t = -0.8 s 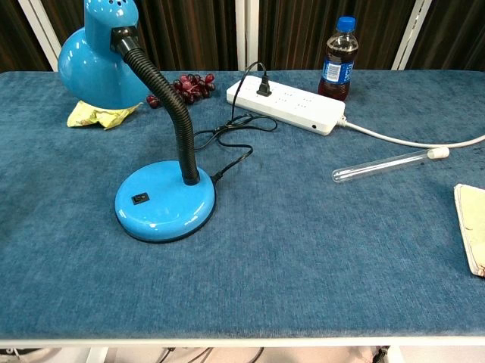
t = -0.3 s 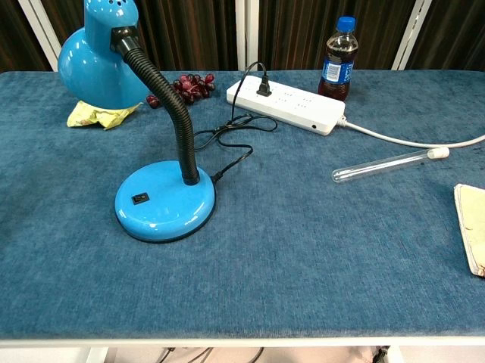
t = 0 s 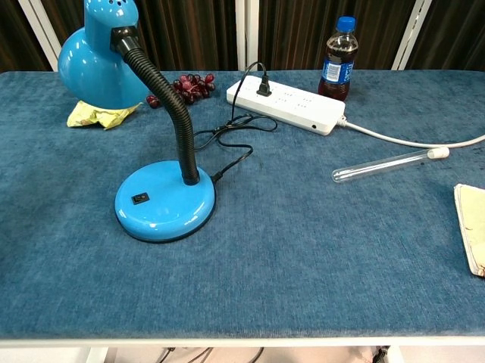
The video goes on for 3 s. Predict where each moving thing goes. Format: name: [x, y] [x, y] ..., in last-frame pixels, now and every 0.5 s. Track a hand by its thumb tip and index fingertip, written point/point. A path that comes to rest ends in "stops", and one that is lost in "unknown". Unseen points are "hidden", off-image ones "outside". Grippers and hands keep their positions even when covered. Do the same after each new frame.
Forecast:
robot hand: outside [5, 242]/[67, 144] [76, 249]/[134, 178] [80, 252]/[136, 189] [80, 256]/[138, 196] [80, 254]/[136, 198] [0, 174]/[14, 88]

